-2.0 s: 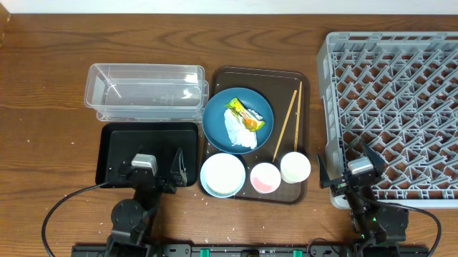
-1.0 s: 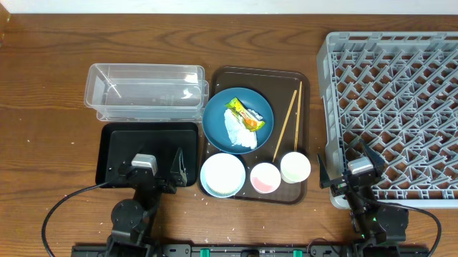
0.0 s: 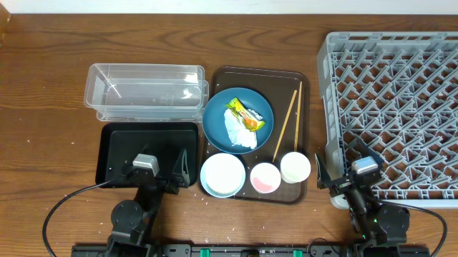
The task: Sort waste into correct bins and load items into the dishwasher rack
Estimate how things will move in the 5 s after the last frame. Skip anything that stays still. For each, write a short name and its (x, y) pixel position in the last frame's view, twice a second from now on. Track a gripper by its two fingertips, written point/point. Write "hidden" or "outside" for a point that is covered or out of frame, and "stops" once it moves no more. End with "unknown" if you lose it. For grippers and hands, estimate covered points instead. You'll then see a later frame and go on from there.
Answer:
pink cup: (266, 178) (266, 178) (266, 178) (266, 178) (266, 178) (268, 175) (257, 143) (248, 114) (254, 115) (296, 106) (368, 149)
left gripper: (146, 144)/(185, 149) (183, 149)/(203, 163) (220, 155)/(221, 176) (239, 159)/(233, 185) (257, 159)/(250, 180) (261, 168)/(256, 181) (244, 138)/(240, 145) (230, 113)/(230, 118) (231, 115)/(230, 125) (234, 116)/(234, 120) (234, 116)/(234, 120)
right gripper: (316, 153)/(356, 137) (314, 144)/(331, 125) (312, 135)/(306, 112) (320, 137)/(316, 120) (323, 138)/(319, 121) (322, 138)/(318, 120) (306, 134)/(305, 114) (257, 128)/(268, 96) (257, 132)/(270, 103) (297, 120)/(311, 95) (361, 153)/(377, 133)

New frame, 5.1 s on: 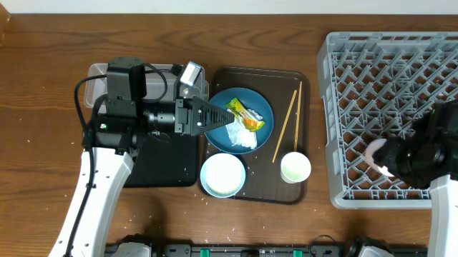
pale green cup: (295, 168) (295, 168) (295, 168) (295, 168) (277, 151) (253, 114) (252, 118) (290, 98) (435, 147) (418, 158) (420, 161)
left gripper: (234, 116)/(234, 120) (258, 135)/(254, 148) (282, 153)/(273, 176) (294, 161)/(287, 176) (271, 144)/(266, 153) (237, 109)/(236, 114) (239, 111)/(236, 121) (244, 112)/(243, 116) (244, 112)/(243, 115) (244, 112)/(243, 115) (242, 125)/(239, 142)
right gripper: (374, 160)/(390, 141) (374, 143)/(382, 123) (374, 127)/(374, 106) (351, 130)/(344, 112) (339, 133)/(333, 115) (274, 123)/(296, 95) (250, 134)/(268, 106) (289, 114)/(306, 86) (423, 151)/(439, 133) (432, 161)/(418, 136) (382, 131)/(376, 109)

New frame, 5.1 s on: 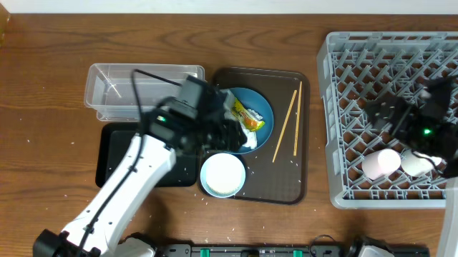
light blue bowl: (223, 175) (223, 175) (221, 174) (219, 166) (201, 153) (179, 138) (176, 135) (178, 139) (179, 144) (226, 123) (273, 122)
white rice: (223, 174) (223, 174) (222, 174) (220, 166) (196, 162) (168, 160) stops
left gripper: (242, 127)/(238, 147) (250, 158)/(242, 178) (239, 168)/(243, 176) (235, 162)/(242, 167) (208, 145)/(211, 151) (175, 127)/(172, 133) (173, 126)/(170, 133) (175, 130)/(173, 136) (178, 133)/(176, 139) (227, 117)/(225, 123) (279, 118)/(277, 125)
right gripper: (372, 125)/(367, 104) (361, 127)/(355, 109) stops

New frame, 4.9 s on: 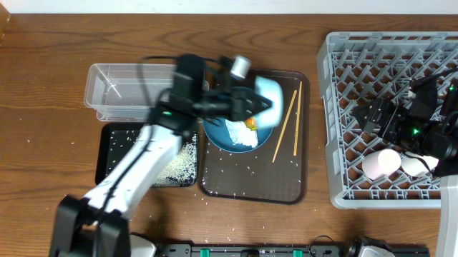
light blue bowl: (268, 102) (270, 143) (258, 154) (246, 165) (240, 170) stops
yellow snack wrapper: (245, 114) (245, 113) (245, 111) (245, 109) (245, 109) (245, 109) (245, 112) (244, 101) (246, 89) (249, 98) (243, 111)
crumpled white napkin: (243, 127) (243, 126) (243, 125) (243, 123) (243, 122) (243, 122) (243, 123) (241, 113) (243, 104) (244, 114) (234, 124)
left gripper: (271, 101)/(270, 107) (287, 128)/(282, 138) (290, 123)/(282, 137) (293, 117)/(282, 137) (282, 112)/(269, 133) (259, 108)/(245, 124) (251, 114)/(242, 123) (247, 105)/(241, 111) (246, 94)/(241, 100) (252, 102)/(244, 108) (251, 107)/(237, 116)

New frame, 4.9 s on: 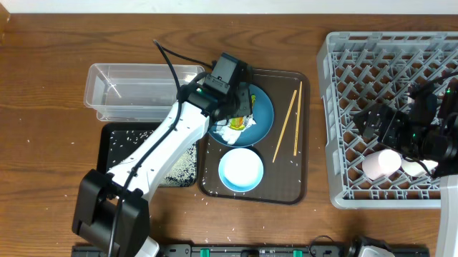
yellow snack wrapper: (243, 111) (243, 112) (245, 112) (209, 98) (187, 89) stops
crumpled white napkin: (234, 124) (234, 124) (234, 124) (234, 122) (234, 122) (234, 123) (213, 110) (192, 97) (172, 84) stops
left gripper: (250, 106)/(236, 114) (255, 112)/(240, 126) (249, 114)/(242, 121) (215, 99)/(205, 104) (210, 99)/(197, 104) (248, 122)/(233, 131) (229, 105)/(218, 119) (209, 88)/(203, 106) (190, 71)/(189, 94) (188, 81)/(188, 111) (186, 81)/(187, 111)
right gripper: (360, 133)/(353, 116) (360, 133)/(353, 116) (360, 133)/(353, 116) (360, 133)/(353, 116) (360, 133)/(353, 116) (360, 133)/(353, 116) (360, 133)/(353, 116) (360, 133)/(353, 116) (360, 133)/(353, 116) (354, 139)/(346, 120) (353, 141)/(344, 122)

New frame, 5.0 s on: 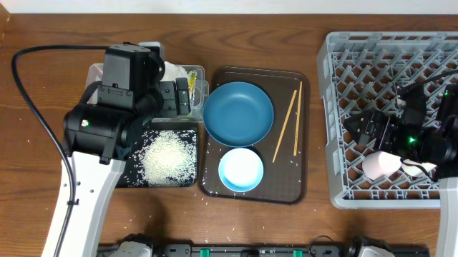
light blue bowl: (240, 170) (240, 170) (240, 170) (240, 170) (240, 170) (240, 170) (240, 170) (240, 170) (244, 170) (248, 171) (340, 119)
left gripper: (186, 81)/(187, 111) (182, 85)/(184, 115) (168, 99)/(177, 128) (154, 120)/(176, 137) (140, 140)/(174, 145) (134, 148)/(174, 148) stops
right gripper: (353, 141)/(344, 122) (353, 141)/(344, 122) (353, 141)/(344, 122) (353, 141)/(344, 122) (353, 141)/(344, 122) (353, 138)/(344, 120) (354, 135)/(345, 116) (280, 145)/(273, 125) (262, 152)/(262, 138) (260, 159)/(266, 152) (341, 108)/(350, 103)

